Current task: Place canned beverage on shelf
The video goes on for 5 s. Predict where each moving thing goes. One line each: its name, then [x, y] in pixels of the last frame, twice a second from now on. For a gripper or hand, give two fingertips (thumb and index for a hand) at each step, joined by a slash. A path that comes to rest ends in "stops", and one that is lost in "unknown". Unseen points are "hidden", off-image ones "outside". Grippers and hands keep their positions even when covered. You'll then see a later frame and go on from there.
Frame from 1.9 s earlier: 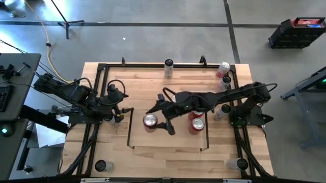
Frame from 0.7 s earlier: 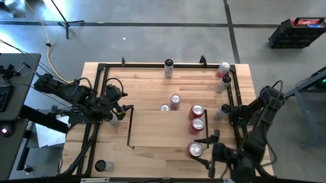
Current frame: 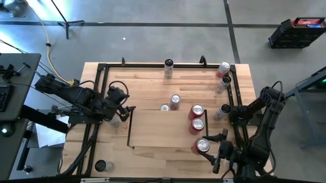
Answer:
red soda can: [201, 146] [199, 144] [198, 143] [198, 142] [197, 141] stops
robot's right gripper: [198, 150]/[202, 138] [194, 151]/[198, 138] [193, 146]/[198, 134] [193, 144]/[198, 132] [193, 143]/[198, 132] [192, 144]/[198, 131] [192, 144]/[198, 130] [192, 143]/[198, 129] [201, 158]/[203, 141] [199, 165]/[199, 149] [196, 162]/[197, 146]

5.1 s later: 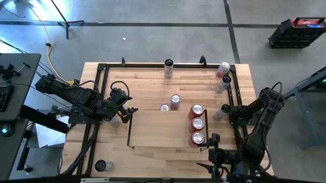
robot's left gripper: [132, 98]/[138, 109] [135, 100]/[140, 111] [146, 104]/[150, 117] [154, 104]/[160, 116] [152, 104]/[158, 116] [152, 104]/[157, 116] [147, 102]/[153, 113] [144, 100]/[150, 112] [142, 99]/[149, 110] [142, 97]/[149, 108] [141, 96]/[149, 107]
robot's right gripper: [196, 162]/[197, 146] [203, 162]/[203, 145] [211, 147]/[215, 132] [216, 134]/[218, 120] [218, 84]/[226, 76] [217, 72]/[229, 67] [215, 65]/[228, 63] [221, 63]/[232, 61] [216, 62]/[227, 62] [215, 57]/[225, 56] [217, 62]/[227, 60]

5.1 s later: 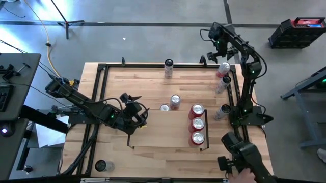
human hand: [229, 174]/[247, 169] [224, 175]/[244, 169] [222, 175]/[241, 171] [222, 174]/[241, 171] [223, 173]/[242, 170] [225, 175]/[239, 172] outside outside outside outside outside
robot's left gripper: [142, 97]/[149, 107] [142, 99]/[149, 110] [142, 99]/[149, 111] [142, 101]/[149, 113] [142, 102]/[149, 114] [142, 102]/[148, 114] [142, 103]/[148, 115] stops
robot's right gripper: [217, 63]/[227, 61] [213, 64]/[223, 63] [214, 64]/[224, 62] [213, 64]/[223, 63] [215, 63]/[223, 63] [215, 64]/[219, 63] [219, 61]/[219, 61] [225, 63]/[225, 63] [226, 60]/[226, 60] [225, 62]/[225, 62] [224, 64]/[224, 64]

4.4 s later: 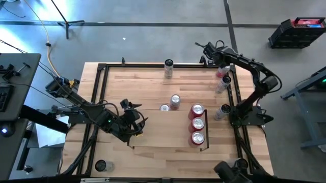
robot's right gripper: [226, 62]/[226, 62] [225, 64]/[225, 64] [222, 65]/[222, 65] [223, 64]/[223, 64] [222, 64]/[222, 64] [218, 64]/[218, 64] [220, 62]/[220, 62] [221, 62]/[221, 62] [219, 64]/[219, 64] [217, 66]/[217, 66] [217, 61]/[217, 61]

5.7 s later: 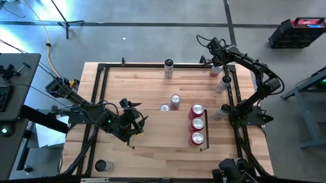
white and pink can: [216, 70] [212, 70] [213, 71] [212, 71] [212, 71] [212, 71] [212, 71] [212, 72] [210, 75] [209, 77] [208, 78]
robot's left gripper: [142, 104]/[148, 115] [142, 104]/[148, 115] [141, 101]/[148, 113] [141, 95]/[149, 105] stops
robot's right gripper: [216, 63]/[216, 63] [213, 67]/[213, 67] [212, 63]/[212, 63] [209, 67]/[214, 64] [210, 70]/[220, 65] [209, 71]/[220, 66] [209, 71]/[218, 64] [210, 72]/[217, 66] [209, 77]/[215, 72] [204, 79]/[211, 73] [203, 78]/[211, 72]

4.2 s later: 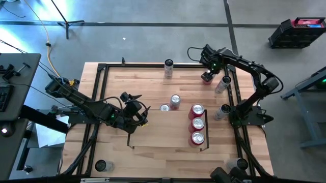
white and pink can: [209, 77] [208, 78] [207, 78] [207, 79] [207, 79] [204, 73] [192, 73] [170, 91] [160, 105] [167, 108] [171, 110]
robot's left gripper: [142, 95]/[150, 106] [142, 95]/[150, 106] [143, 97]/[150, 107] [143, 98]/[151, 109] [144, 100]/[151, 111] [144, 103]/[151, 114] [146, 105]/[152, 117] [149, 107]/[156, 118] [149, 111]/[155, 123] [148, 114]/[154, 127] [151, 114]/[156, 127]
robot's right gripper: [207, 78]/[214, 72] [203, 78]/[210, 72] [203, 78]/[211, 72] [202, 82]/[210, 75] [204, 81]/[210, 76] [202, 76]/[209, 69] [190, 74]/[198, 68] [169, 94]/[176, 87] [157, 111]/[162, 102] [169, 111]/[175, 102] [172, 116]/[178, 107]

